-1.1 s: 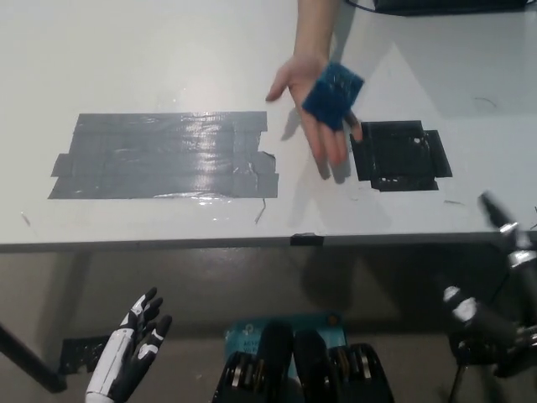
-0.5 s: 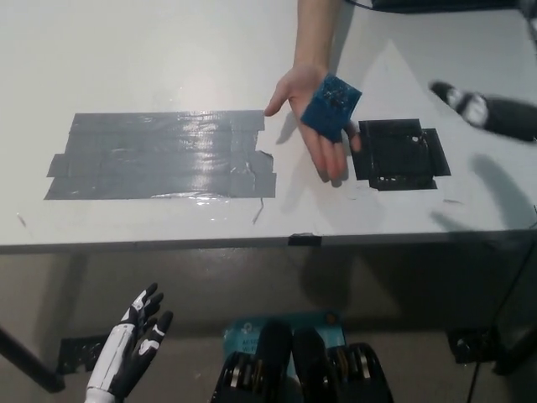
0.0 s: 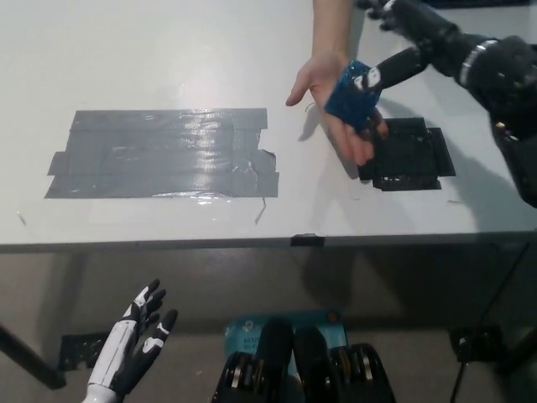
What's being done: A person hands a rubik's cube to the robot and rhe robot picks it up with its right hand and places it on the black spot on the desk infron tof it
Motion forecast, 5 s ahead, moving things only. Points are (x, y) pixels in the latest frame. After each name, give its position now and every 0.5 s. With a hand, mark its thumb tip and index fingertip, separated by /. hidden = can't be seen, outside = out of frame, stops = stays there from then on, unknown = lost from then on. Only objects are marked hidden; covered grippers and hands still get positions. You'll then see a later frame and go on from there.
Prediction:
blue cube: (353, 95) (355, 94) (359, 85) (367, 47) (390, 26) (414, 78) (414, 125) (408, 127) stops
human hand: (288, 104)/(352, 165) (292, 101)/(353, 168) (298, 92)/(355, 160) (309, 56)/(357, 120) outside outside outside outside outside outside outside
left robot hand: (175, 311)/(158, 280) (177, 311)/(159, 279) (179, 309)/(161, 276) (180, 303)/(162, 269) (178, 299)/(160, 265) (177, 296)/(160, 263) (178, 291)/(161, 258) (179, 288)/(163, 254) (177, 288)/(163, 256) (171, 288)/(164, 259) (168, 303)/(168, 280)
right robot hand: (356, 83)/(357, 3) (344, 119)/(336, 42) (347, 119)/(347, 44) (349, 70)/(363, 13) (375, 39)/(384, 0) (402, 81)/(408, 39) (404, 128)/(411, 76) (408, 84)/(416, 44) (415, 73)/(437, 33) (399, 230)/(437, 114) (378, 330)/(431, 246)

